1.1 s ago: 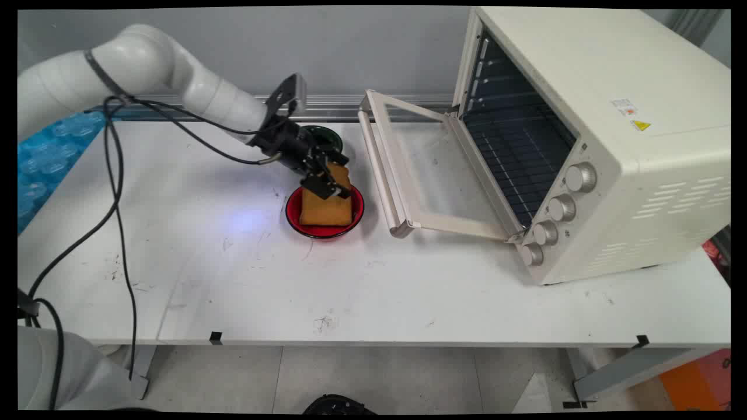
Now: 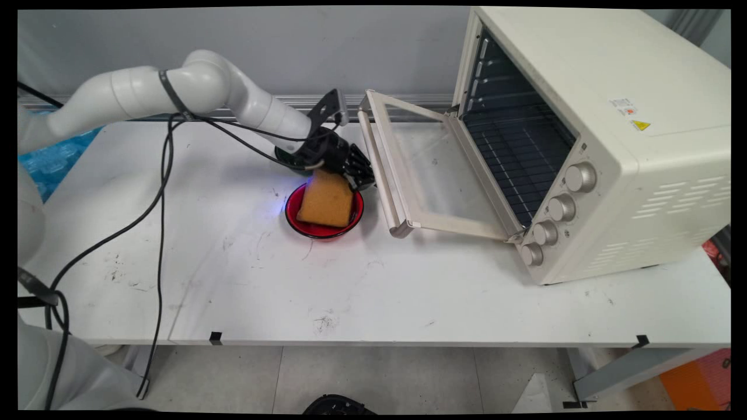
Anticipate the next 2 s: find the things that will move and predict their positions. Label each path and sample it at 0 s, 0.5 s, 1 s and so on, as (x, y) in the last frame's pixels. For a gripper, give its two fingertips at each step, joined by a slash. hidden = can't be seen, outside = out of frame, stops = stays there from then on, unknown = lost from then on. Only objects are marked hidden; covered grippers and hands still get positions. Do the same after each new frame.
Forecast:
oven door with glass window: (434, 167) (434, 167) (435, 165) (441, 158) (453, 148)
robot gripper: (365, 189)/(376, 176) (383, 187)/(391, 179) (389, 183)/(395, 178) (401, 172)/(406, 166) (420, 153)/(425, 146)

